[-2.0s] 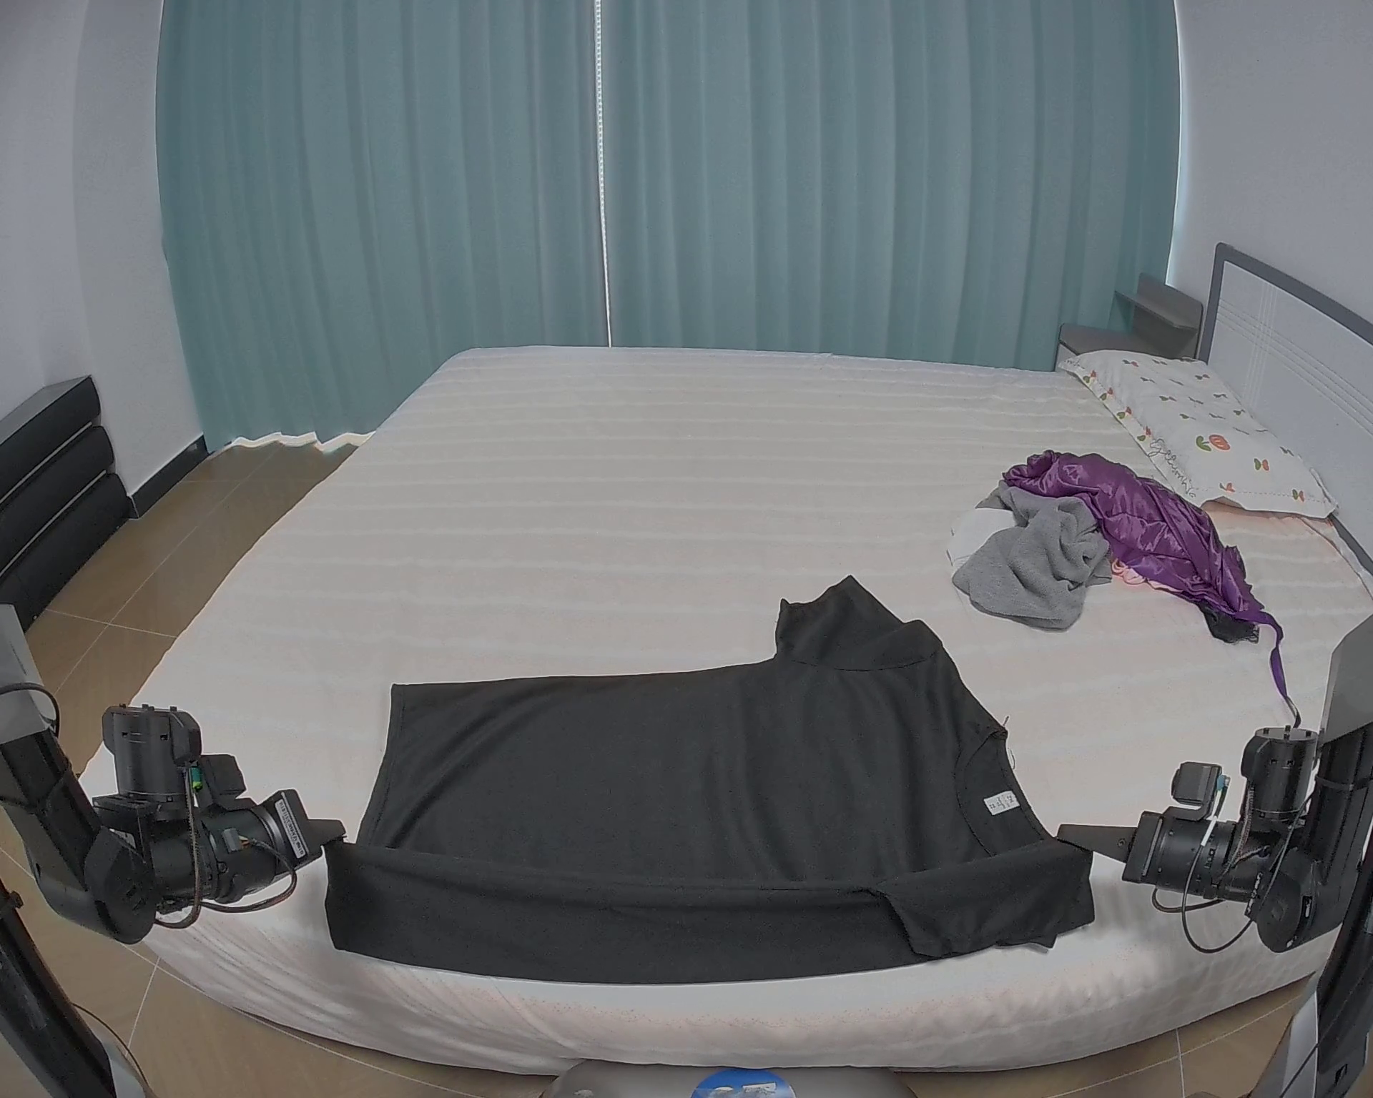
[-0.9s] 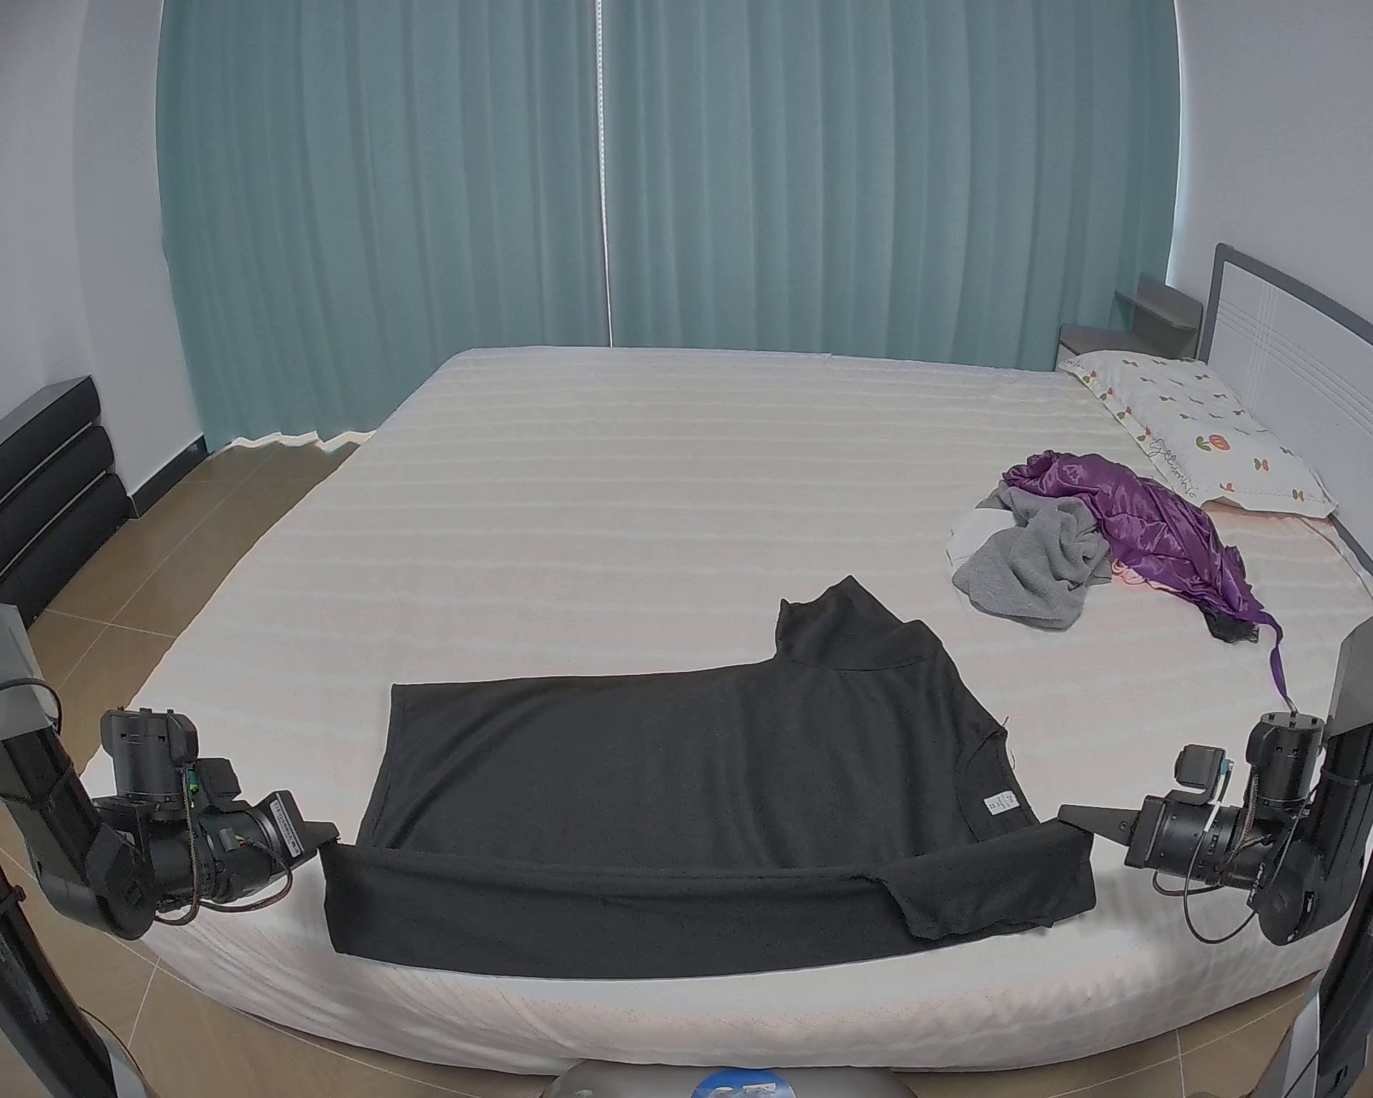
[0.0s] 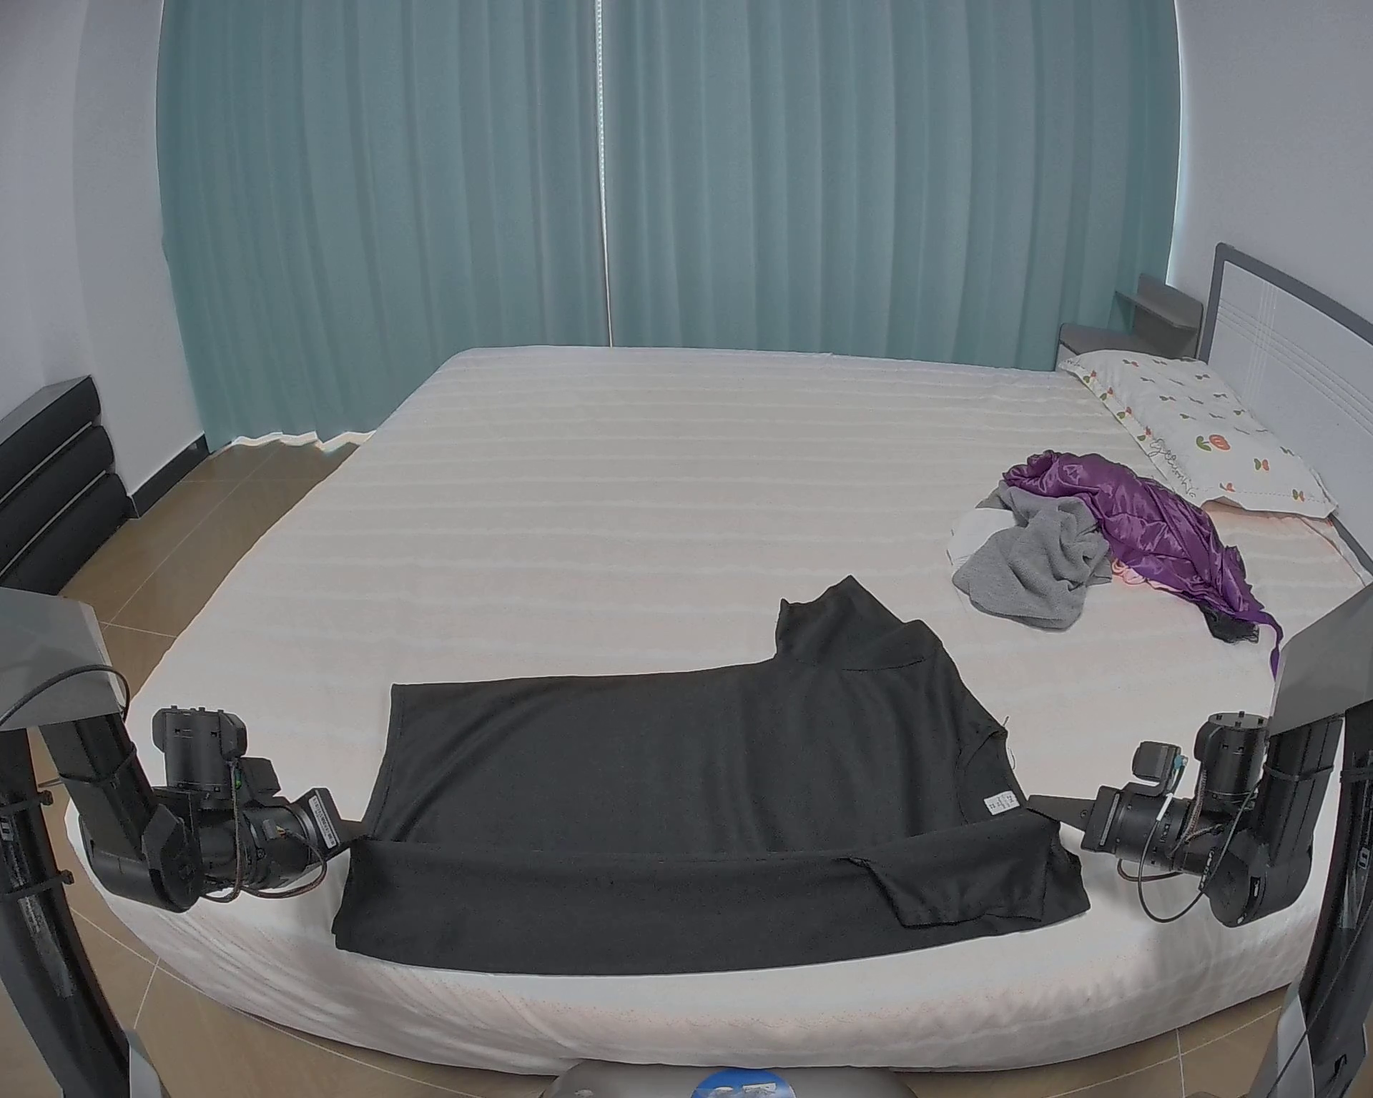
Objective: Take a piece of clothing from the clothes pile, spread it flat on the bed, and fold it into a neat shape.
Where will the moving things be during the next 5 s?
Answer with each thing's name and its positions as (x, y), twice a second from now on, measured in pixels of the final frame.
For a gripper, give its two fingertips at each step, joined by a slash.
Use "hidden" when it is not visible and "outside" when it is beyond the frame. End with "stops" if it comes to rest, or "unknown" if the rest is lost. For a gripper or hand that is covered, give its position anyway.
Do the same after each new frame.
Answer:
robot's left gripper: (359, 830)/(363, 827) (372, 838)/(376, 835) (338, 839)/(395, 793) (334, 714)/(386, 660) (376, 686)/(430, 639) (394, 702)/(439, 663) (406, 675)/(408, 672) stops
robot's right gripper: (1033, 801)/(1036, 801) (1019, 811)/(1021, 811) (1009, 788)/(1042, 813) (1029, 748)/(1054, 800) (1017, 760)/(1041, 815) (1013, 769)/(1037, 824) (1011, 772)/(1036, 826) (1011, 744)/(1041, 798) (973, 667)/(1013, 715) (928, 605)/(980, 647) (913, 612)/(965, 650)

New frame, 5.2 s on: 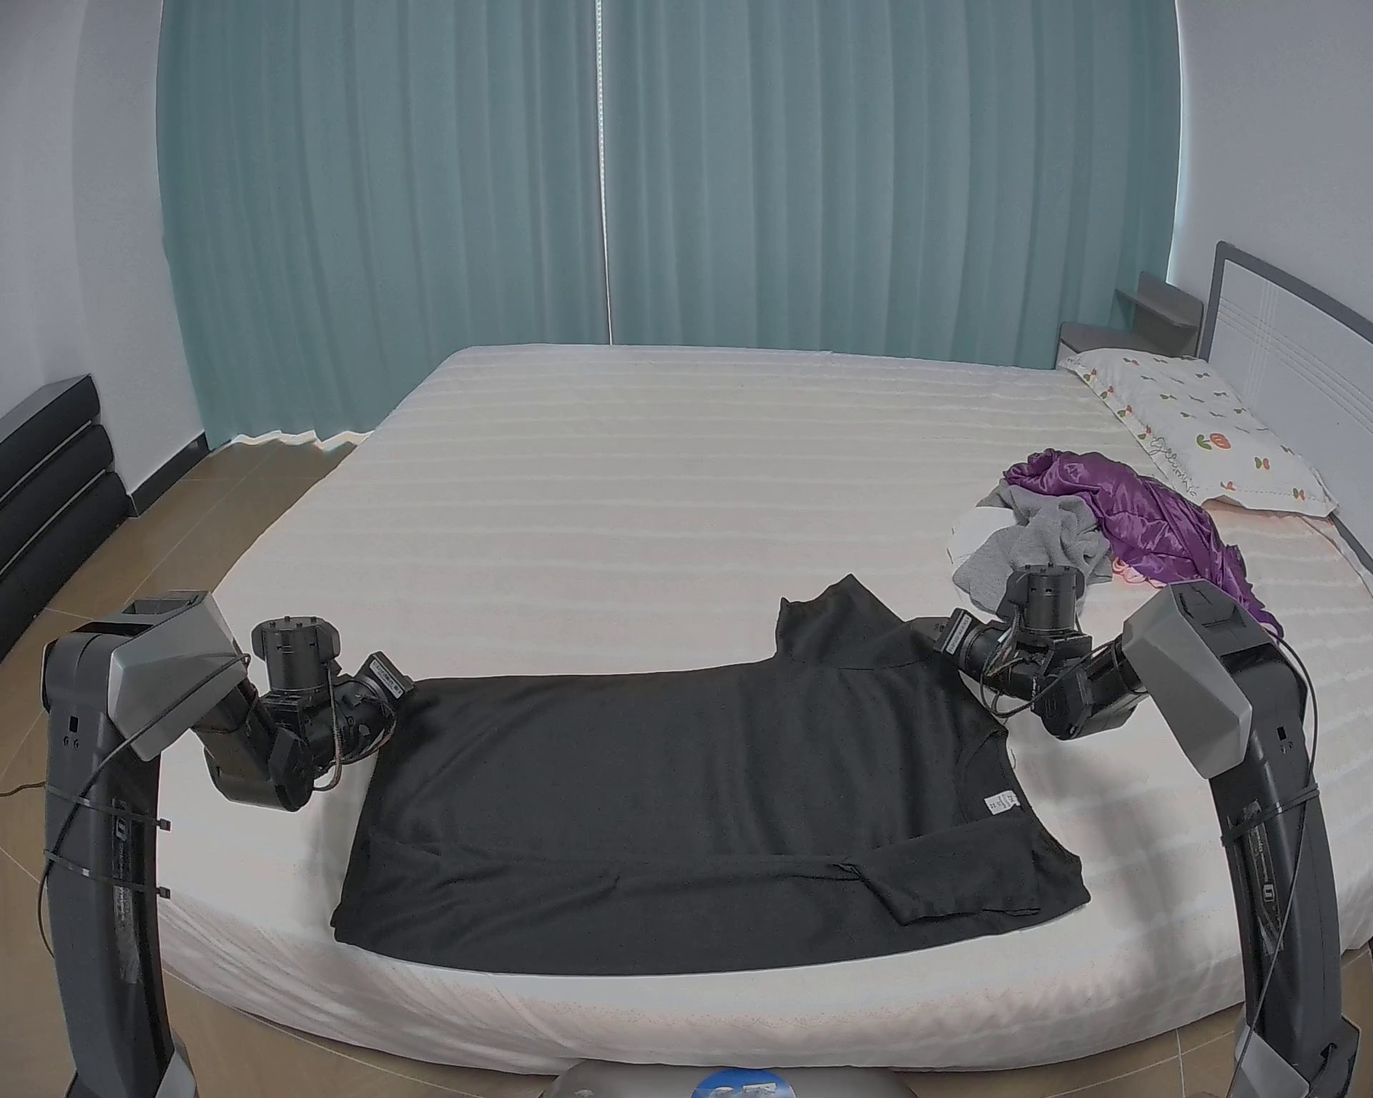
black T-shirt: (708, 798) (708, 798) (704, 791) (699, 787) (699, 790) (701, 798) (705, 814) (710, 831) (714, 843) stops
robot's left gripper: (406, 684)/(408, 681) (402, 674)/(405, 671) (388, 658)/(390, 654) (379, 651)/(381, 648) (374, 650)/(376, 647) (372, 664)/(375, 661) (363, 675)/(366, 671) (357, 719)/(359, 717) (363, 782)/(366, 779) (336, 790)/(394, 743) (339, 770)/(392, 717)
robot's right gripper: (917, 626)/(955, 653) (942, 637)/(945, 639) (957, 609)/(960, 612) (987, 604)/(989, 607) (997, 616)/(999, 619) (1000, 634)/(1002, 636) (1011, 666)/(1013, 669) (1022, 711)/(1025, 714) (1023, 757)/(1026, 759) (1002, 722)/(1046, 767) (1013, 695)/(1041, 759)

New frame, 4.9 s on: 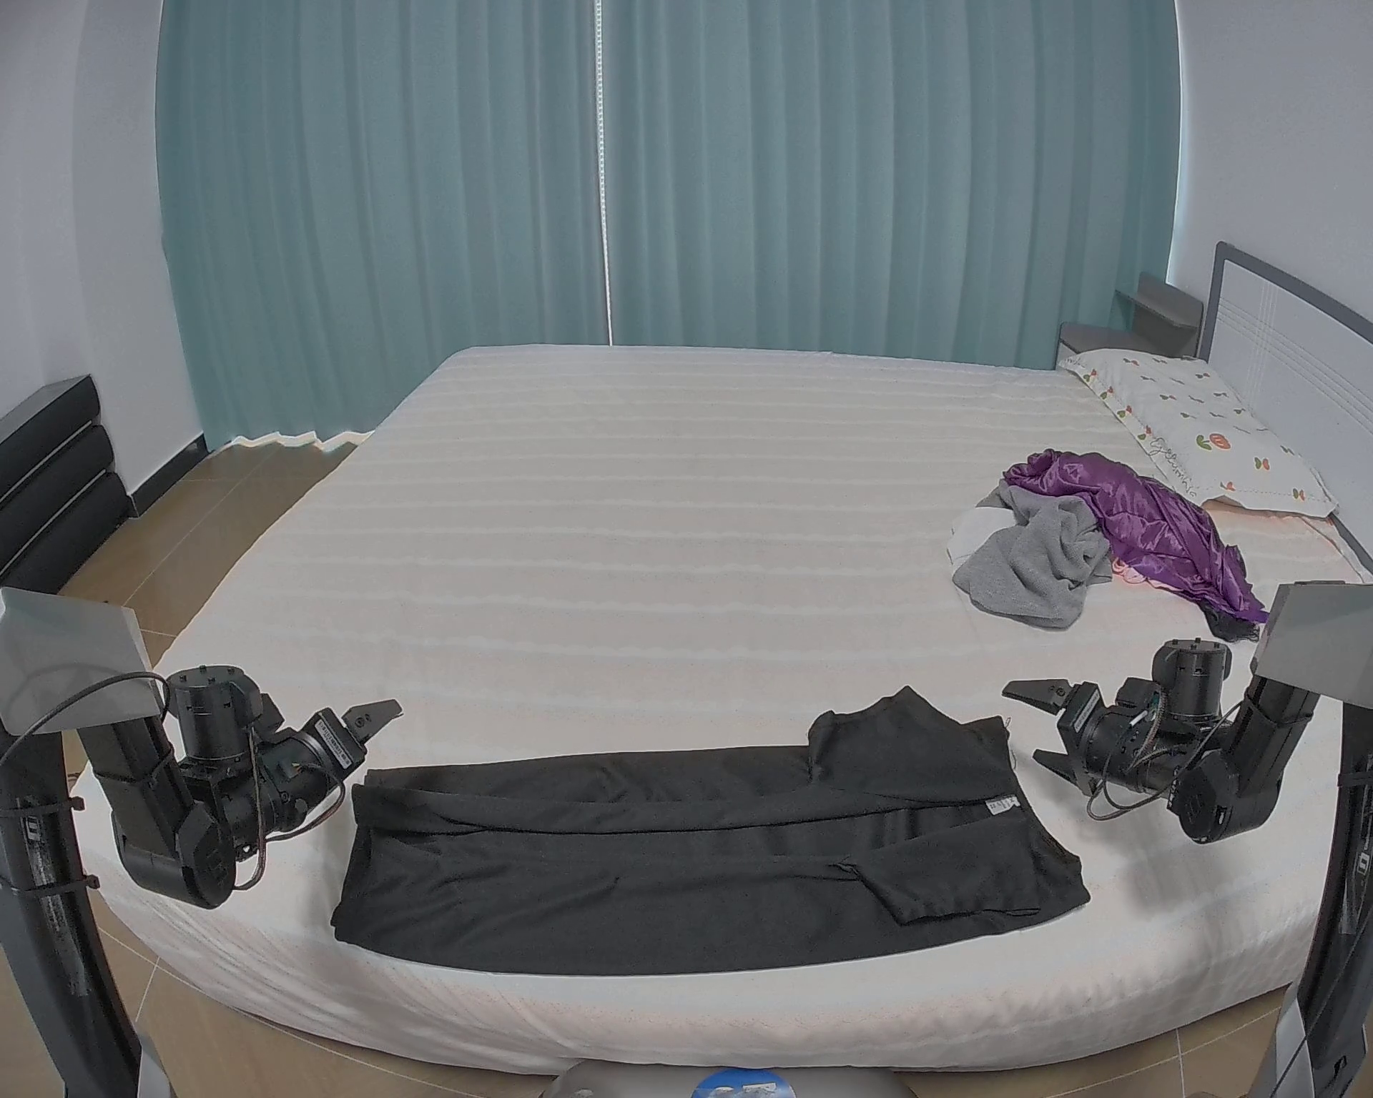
robot's left gripper: (339, 757)/(393, 706) (331, 813)/(380, 755) (352, 849)/(415, 819) (368, 836)/(432, 807) (377, 825)/(410, 811) (377, 808)/(381, 806) (370, 814)/(373, 813) stops
robot's right gripper: (1010, 690)/(1039, 753) (1024, 716)/(1053, 784) (1022, 729)/(1052, 796) (1010, 748)/(1043, 811) (1006, 751)/(1039, 814) (1011, 746)/(1043, 810) (1011, 746)/(1044, 808) (998, 759)/(1039, 808) (979, 784)/(1022, 819) (1005, 808)/(1008, 809) (1014, 786)/(1016, 788)

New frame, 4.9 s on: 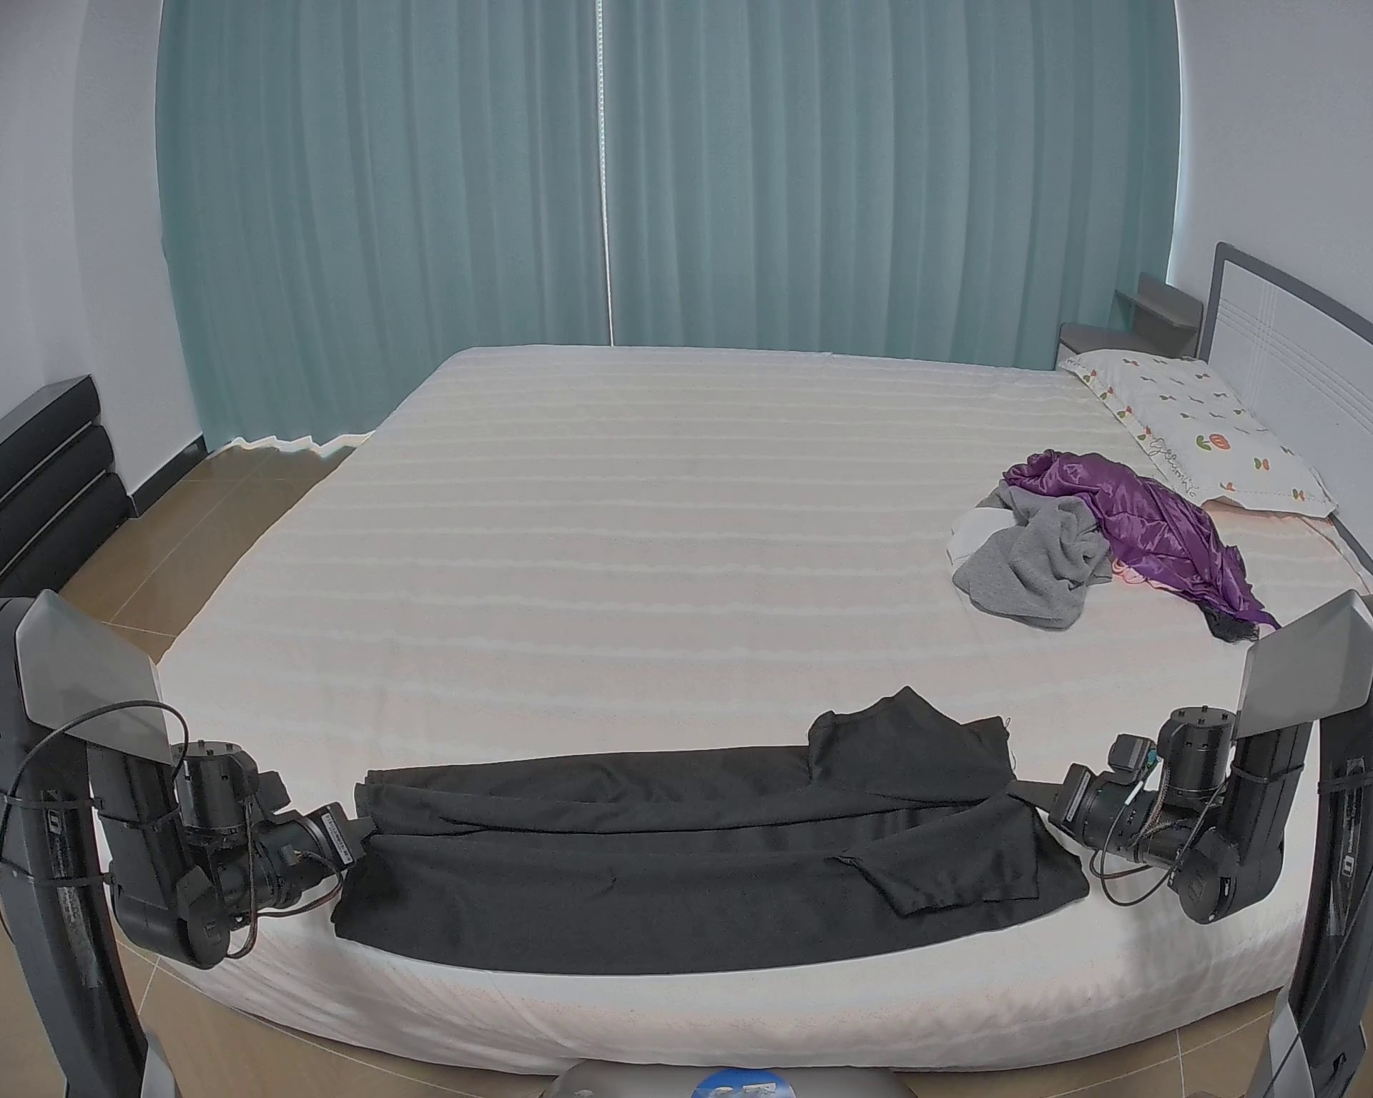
robot's left gripper: (365, 823)/(369, 821) (364, 827)/(368, 825) (341, 849)/(396, 822) (329, 818)/(380, 767) (361, 789)/(388, 764) (362, 763)/(365, 760) (350, 735)/(353, 732) stops
robot's right gripper: (1013, 787)/(1015, 789) (1010, 790)/(1013, 792) (990, 784)/(1026, 811) (1019, 735)/(1050, 784) (1018, 735)/(1049, 784) (1019, 723)/(1055, 775) (988, 720)/(1031, 781) (971, 726)/(1018, 787) (990, 761)/(993, 764) (1002, 756)/(1004, 760) (971, 731)/(1019, 791)

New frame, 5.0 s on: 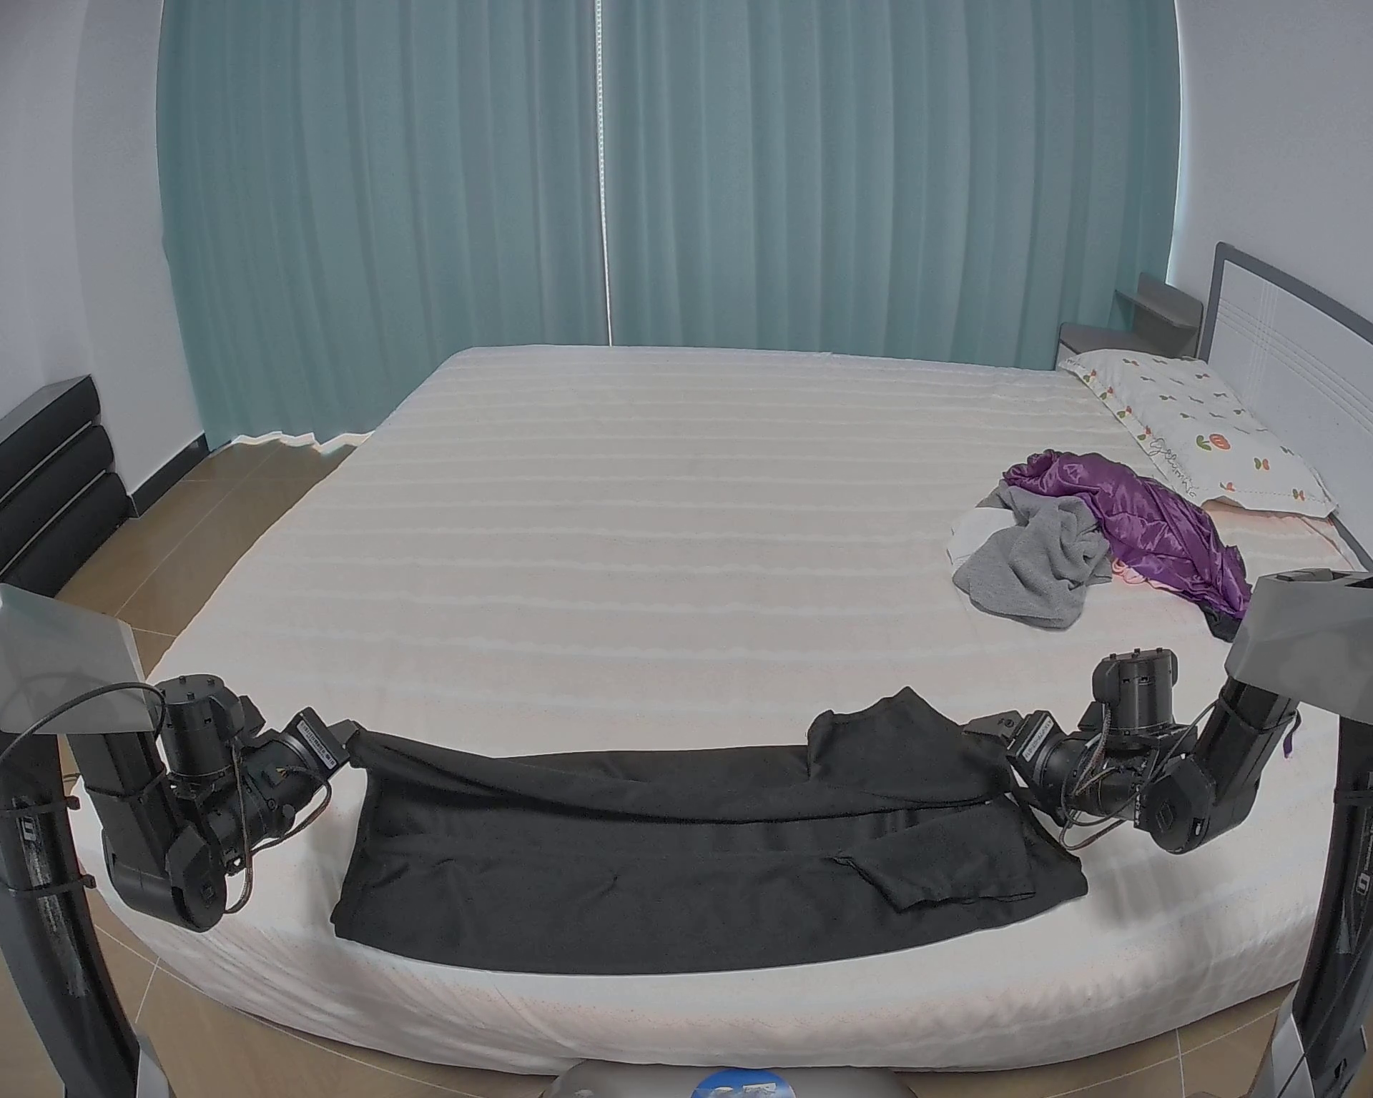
black T-shirt: (712, 841) (708, 825) (704, 809) (699, 794) (704, 810) (709, 826) (714, 843) stops
robot's left gripper: (346, 727)/(349, 724) (346, 727)/(349, 724) (340, 674)/(343, 671) (349, 637)/(352, 634) (351, 658)/(354, 656) (347, 739)/(350, 737) (338, 807)/(375, 781) (323, 786)/(358, 722) stops
robot's right gripper: (971, 731)/(1019, 791) (996, 758)/(998, 761) (1014, 687)/(1016, 691) (1003, 624)/(1005, 628) (1001, 651)/(1004, 655) (1011, 743)/(1013, 746) (987, 752)/(1029, 795) (960, 701)/(1013, 744) (962, 746)/(974, 753) (988, 752)/(991, 754) (966, 764)/(1015, 788)

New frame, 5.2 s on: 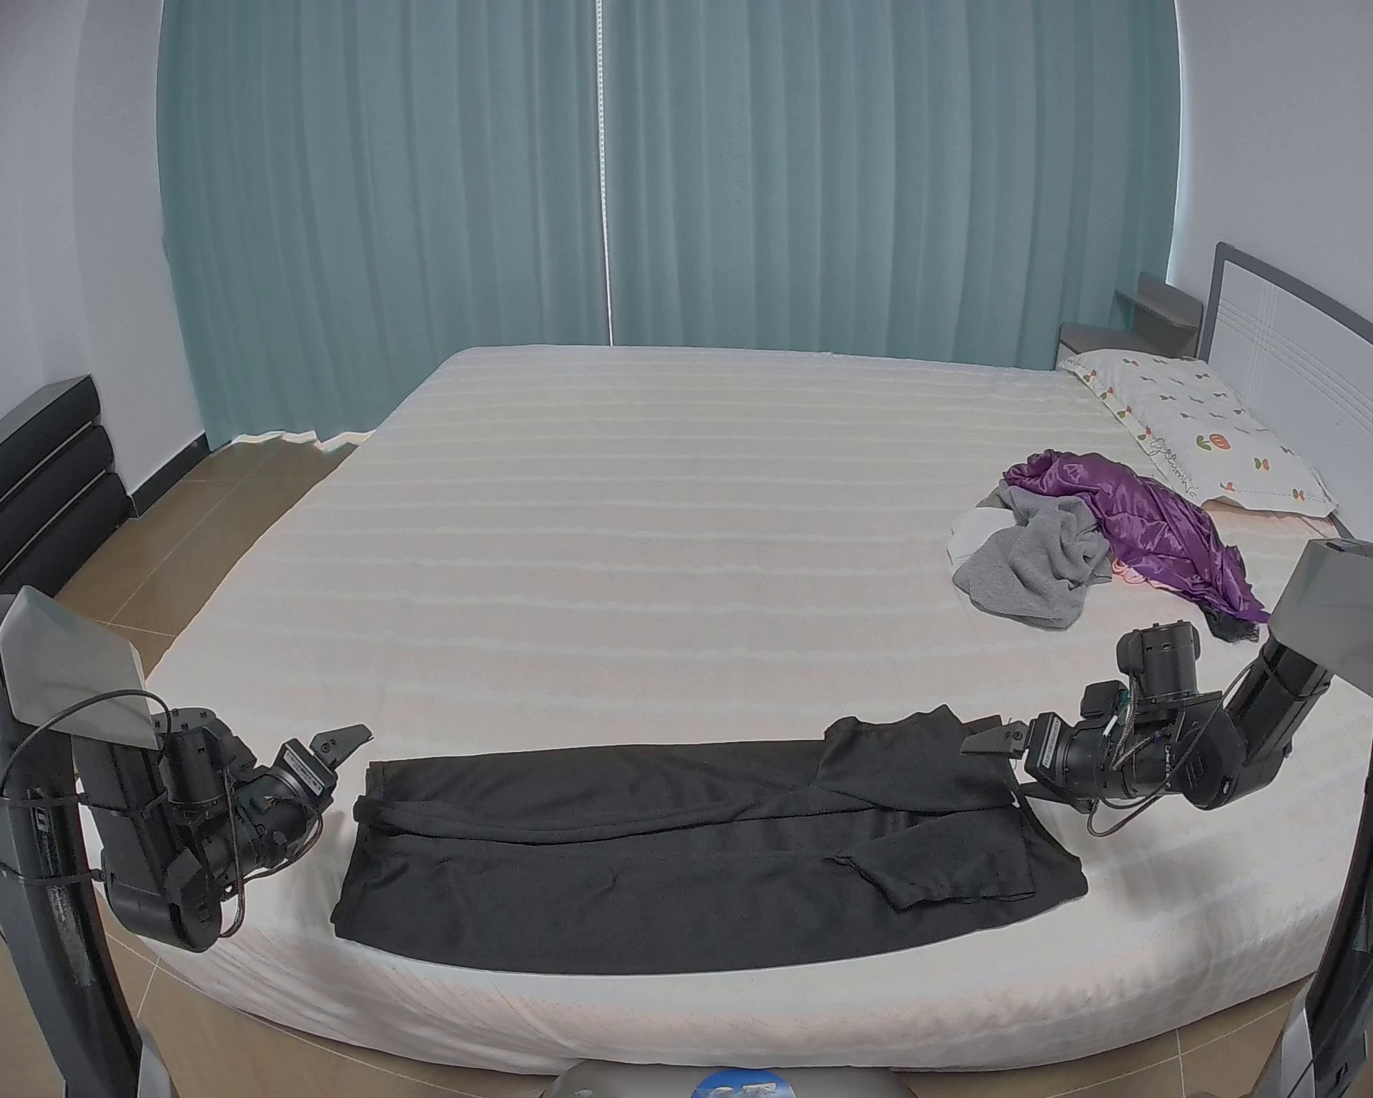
robot's left gripper: (329, 794)/(366, 731) (361, 759)/(408, 705) (377, 753)/(420, 720) (379, 734)/(382, 731) (354, 746)/(389, 717) (359, 760)/(408, 710) (358, 766)/(412, 724) (371, 772)/(414, 742) (371, 750)/(375, 748) (370, 735)/(373, 732) (358, 752)/(392, 721)
robot's right gripper: (965, 749)/(1022, 789) (975, 737)/(1022, 794) (974, 755)/(1020, 813) (973, 761)/(1019, 818) (973, 759)/(1018, 815) (971, 765)/(1015, 820) (971, 767)/(1016, 822) (970, 768)/(1015, 823) (970, 768)/(1015, 823) (974, 759)/(1018, 814) (959, 741)/(1012, 794)

